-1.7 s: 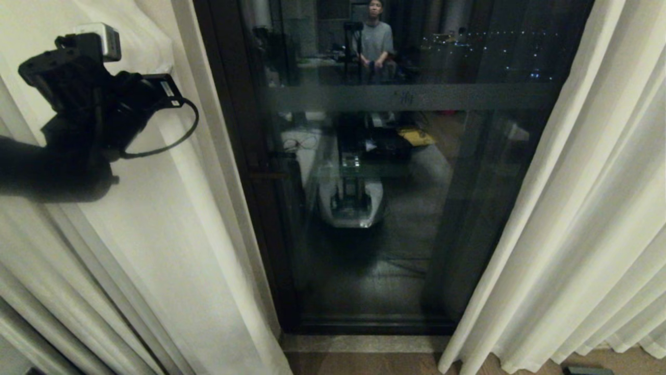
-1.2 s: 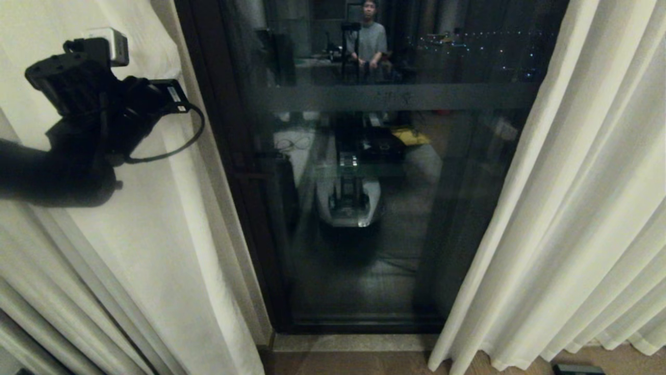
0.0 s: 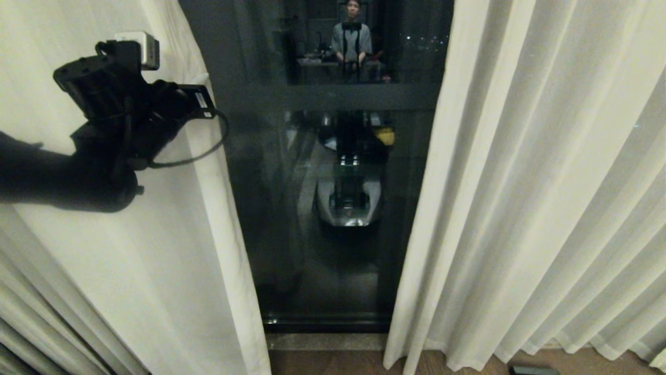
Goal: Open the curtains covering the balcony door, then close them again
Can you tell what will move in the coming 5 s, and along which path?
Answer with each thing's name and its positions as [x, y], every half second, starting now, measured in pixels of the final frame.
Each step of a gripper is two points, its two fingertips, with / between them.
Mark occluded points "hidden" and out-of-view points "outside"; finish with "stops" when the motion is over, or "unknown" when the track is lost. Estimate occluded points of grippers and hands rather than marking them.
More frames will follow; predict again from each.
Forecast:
white sheer curtain: [135, 182] [135, 187] [135, 187] [133, 189] [132, 191] [132, 192] [132, 194] [132, 195] stops
white sheer curtain: [541, 187] [524, 184] [506, 180] [487, 178] [472, 176] [460, 174] [449, 172] [445, 170] [439, 169] stops
heavy beige curtain: [663, 370] [655, 361] [648, 357] [642, 351] [636, 344] [632, 338] [626, 330] [619, 317] [613, 306] [610, 294] [609, 292]
robot's left gripper: [206, 83]/[208, 83] [213, 83]/[215, 83] [216, 84]/[218, 84] [225, 84]/[227, 84] [235, 84]/[236, 84] stops

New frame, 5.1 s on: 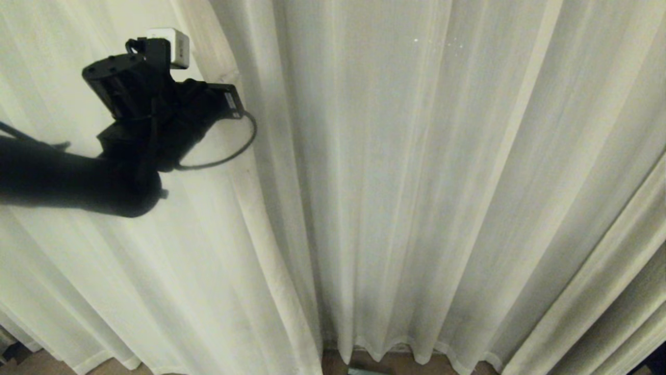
white sheer curtain: [136, 198] [130, 200] [125, 200] [123, 200] [121, 203] [112, 206] [101, 212] [93, 213] [87, 214] stops
white sheer curtain: [437, 167] [429, 167] [424, 167] [422, 167] [417, 167] [407, 167] [394, 167] [387, 168] [381, 169] stops
robot's left gripper: [236, 83]/[238, 83] [223, 89]/[225, 89] [219, 98]/[221, 97] [216, 106]/[226, 106] [192, 97]/[227, 96] [147, 109]/[199, 107] [77, 129]/[142, 124] [68, 163]/[72, 163] [58, 261]/[60, 261] [22, 347]/[25, 346] outside

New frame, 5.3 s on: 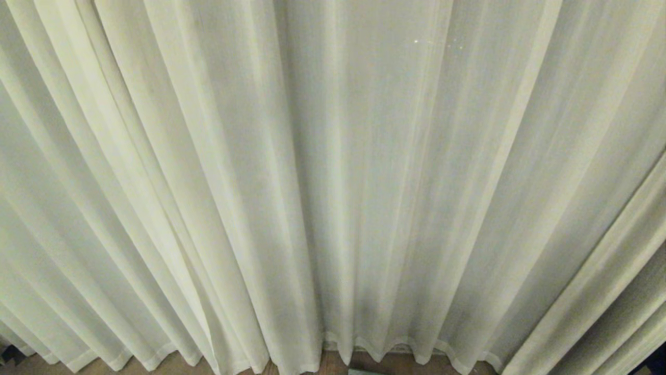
white sheer curtain: [87, 214] [88, 214] [86, 215] [80, 219] [70, 233] [64, 243] stops
white sheer curtain: [381, 169] [381, 169] [377, 169] [366, 168] [341, 167] [326, 167] stops
heavy beige curtain: [609, 292] [609, 292] [607, 289] [603, 279] [595, 258] [590, 245] stops

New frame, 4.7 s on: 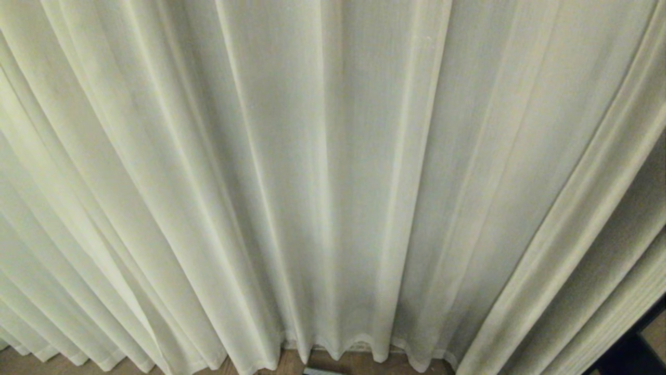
heavy beige curtain: [588, 243] [588, 243] [588, 243] [588, 243] [588, 243] [588, 243] [591, 240] [594, 234] [584, 229] [573, 225] [563, 219]
robot's right gripper: outside outside outside outside [662, 88]/outside outside outside outside outside [639, 49]/[640, 49] [591, 50]/[592, 50]

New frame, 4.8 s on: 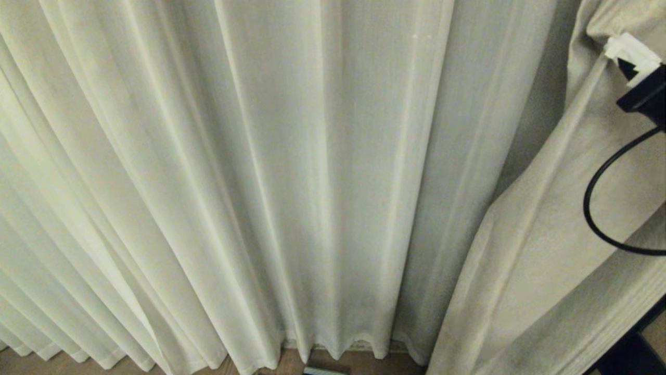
heavy beige curtain: [567, 222] [558, 214] [548, 206] [537, 203] [530, 206] [549, 217] [583, 240] [599, 250] [583, 235] [578, 227] [585, 233]
robot's right gripper: [607, 47]/[608, 48] [566, 55]/[567, 55] [517, 62]/[518, 62] [481, 63]/[482, 63] [450, 68]/[451, 68] [421, 76]/[423, 76] [426, 84]/[427, 84] [513, 111]/[514, 111] [635, 162]/[637, 162] outside outside

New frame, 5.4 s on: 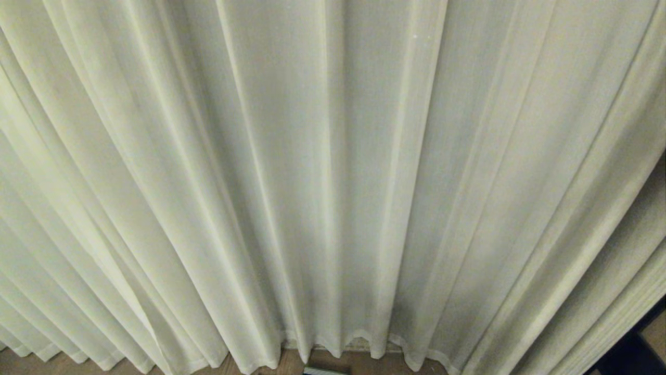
heavy beige curtain: [590, 239] [586, 235] [583, 232] [582, 231] [581, 229] [582, 229] [577, 220] [566, 211] [550, 203] [536, 193] [526, 192]
robot's right gripper: outside [664, 90]/outside [636, 78]/outside [616, 79]/outside [604, 85]/[655, 99] [616, 83]/[633, 88] [611, 73]/[613, 73] [596, 51]/[599, 51] [551, 38]/[554, 39] [491, 43]/[494, 43] [458, 47]/[461, 47]

